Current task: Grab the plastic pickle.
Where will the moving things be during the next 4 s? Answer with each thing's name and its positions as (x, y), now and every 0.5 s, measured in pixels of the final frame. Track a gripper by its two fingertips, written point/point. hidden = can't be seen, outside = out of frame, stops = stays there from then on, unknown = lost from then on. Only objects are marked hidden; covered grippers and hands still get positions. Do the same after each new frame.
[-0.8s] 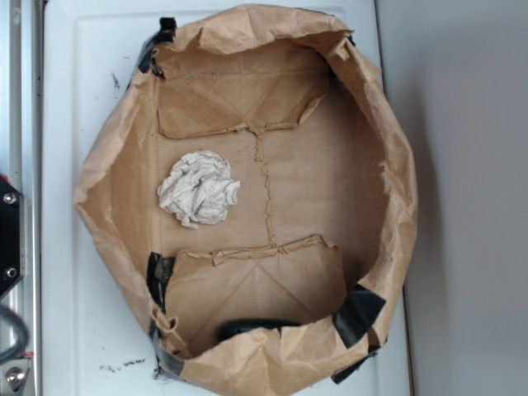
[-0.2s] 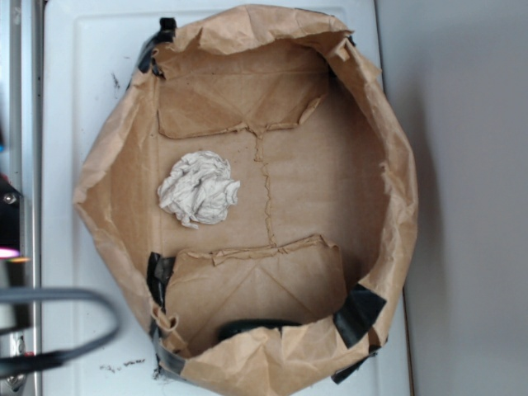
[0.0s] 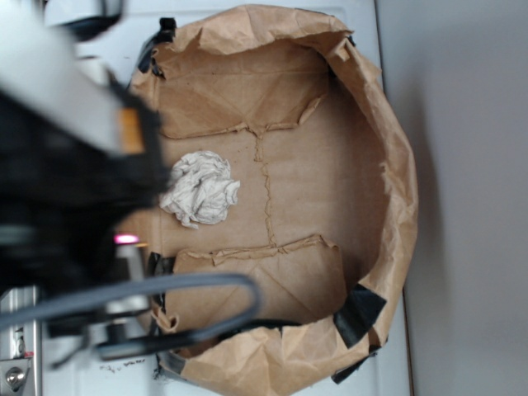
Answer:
dark green plastic pickle: (261, 333) (261, 333) (261, 333) (261, 333) (262, 333) (265, 332) (267, 332) (266, 336) (231, 320)
black robot gripper: (54, 140)/(62, 239) (143, 130)/(151, 226) (190, 132)/(206, 223) (216, 163)/(224, 249) (237, 202)/(240, 278) (251, 255)/(254, 315) (266, 307)/(267, 351) (264, 316)/(266, 353) (229, 301)/(233, 338)

